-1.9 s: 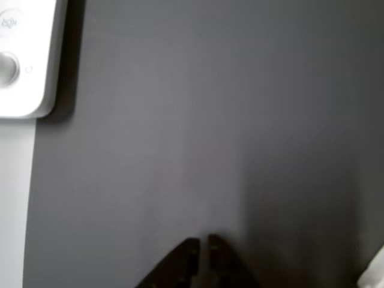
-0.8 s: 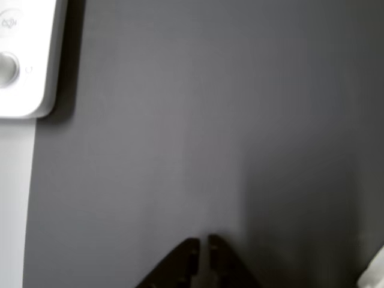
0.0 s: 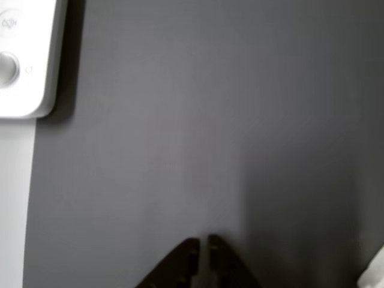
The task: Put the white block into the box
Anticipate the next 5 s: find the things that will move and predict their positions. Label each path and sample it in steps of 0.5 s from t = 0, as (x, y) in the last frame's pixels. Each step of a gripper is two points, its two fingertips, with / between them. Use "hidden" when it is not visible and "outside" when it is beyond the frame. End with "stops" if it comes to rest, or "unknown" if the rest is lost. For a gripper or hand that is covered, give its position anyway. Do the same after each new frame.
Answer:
white block: (376, 274) (374, 268) (352, 239) (270, 210) (234, 183) (223, 191) (205, 186) (188, 174) (176, 175) (172, 192) (167, 203)
black gripper: (195, 239)/(212, 235) (195, 239)/(212, 235) (195, 239)/(212, 235) (195, 239)/(212, 236) (195, 240)/(212, 236) (195, 240)/(212, 236) (195, 240)/(212, 236) (194, 240)/(212, 236) (119, 236)/(211, 235) (109, 234)/(212, 235) (107, 234)/(212, 234)

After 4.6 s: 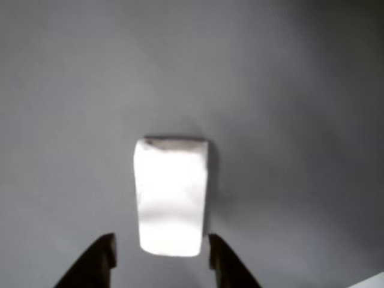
white block: (171, 196) (166, 205) (161, 214) (158, 223) (155, 231) (161, 232) (179, 230) stops
black gripper: (112, 234)/(212, 235) (106, 235)/(212, 234) (100, 235)/(211, 234) (95, 236)/(211, 234) (92, 236)/(211, 234) (101, 236)/(212, 234) (135, 232)/(219, 236) stops

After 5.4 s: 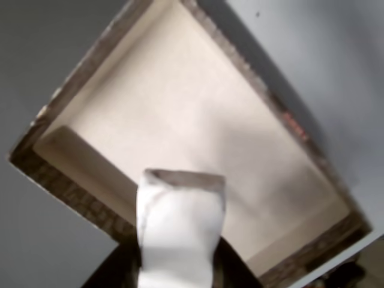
white block: (180, 230) (180, 230) (181, 230) (181, 230) (175, 230) (173, 219) (160, 176) (202, 185) (283, 240) hidden hidden
black gripper: (137, 232)/(219, 236) (137, 232)/(219, 236) (137, 232)/(219, 236) (137, 232)/(219, 236) (129, 233)/(216, 235) (102, 235)/(211, 233) (74, 239)/(211, 233) (71, 240)/(211, 234) (103, 235)/(212, 234) (173, 235)/(212, 235) (189, 238)/(212, 235)

